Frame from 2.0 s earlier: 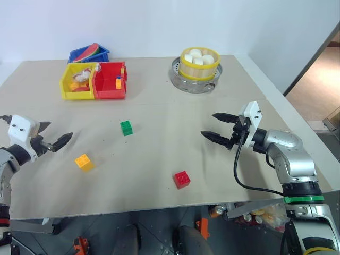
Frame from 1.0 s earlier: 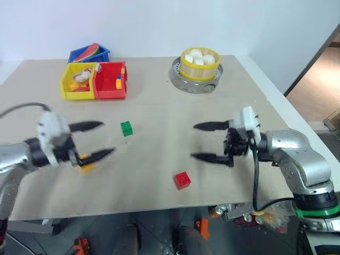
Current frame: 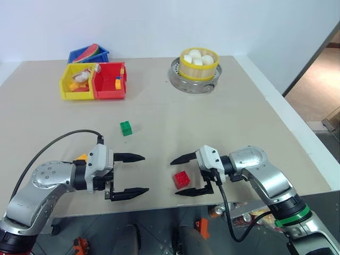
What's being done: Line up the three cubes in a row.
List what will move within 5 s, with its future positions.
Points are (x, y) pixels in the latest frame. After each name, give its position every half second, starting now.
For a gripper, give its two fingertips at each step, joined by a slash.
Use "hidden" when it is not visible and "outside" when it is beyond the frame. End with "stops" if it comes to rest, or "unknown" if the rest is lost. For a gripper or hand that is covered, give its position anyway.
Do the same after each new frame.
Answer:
red toy cube: (182, 180) (181, 178) (178, 170) (170, 151) stops
green toy cube: (126, 128) (126, 128) (126, 128) (126, 128) (125, 128) (123, 128) (123, 128) (123, 128) (123, 128) (130, 125) (144, 148)
left gripper: (146, 158)/(149, 189) (146, 158)/(151, 189) (138, 164)/(143, 192) (129, 166)/(136, 192) (123, 154)/(132, 178) (105, 125)/(119, 144) (109, 120)/(120, 136) (116, 118)/(124, 133) (120, 123)/(126, 133) (127, 119)/(132, 130) (144, 142)/(147, 154)
right gripper: (170, 164)/(175, 193) (172, 169)/(174, 186) (169, 164)/(171, 177) (161, 145)/(162, 158) (163, 139)/(163, 157) (164, 124)/(162, 148) (168, 124)/(165, 149) (172, 124)/(168, 149) (174, 123)/(168, 147) stops

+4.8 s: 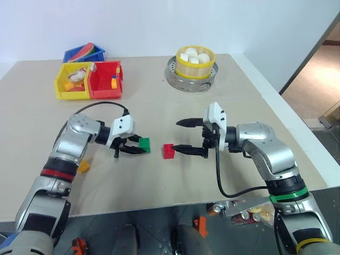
green toy cube: (144, 146) (145, 152) stops
yellow toy cube: (80, 163) (80, 163) (80, 163) (80, 163) (80, 163) (80, 163) (80, 163) (78, 164) (100, 159) (119, 158) (118, 157)
left gripper: (143, 139)/(147, 151) (144, 147)/(147, 158) (145, 147)/(148, 160) (134, 124)/(140, 143) (96, 125)/(110, 144) (72, 143)/(89, 160) (76, 154)/(92, 169) (82, 158)/(92, 168) (109, 155)/(113, 163) (127, 155)/(130, 165) (126, 155)/(128, 165)
right gripper: (176, 123)/(171, 147) (175, 122)/(170, 147) (176, 125)/(171, 149) (177, 125)/(172, 150) (175, 129)/(171, 153) (174, 131)/(172, 155) (173, 132)/(172, 157) (174, 132)/(173, 157) (176, 129)/(173, 154) stops

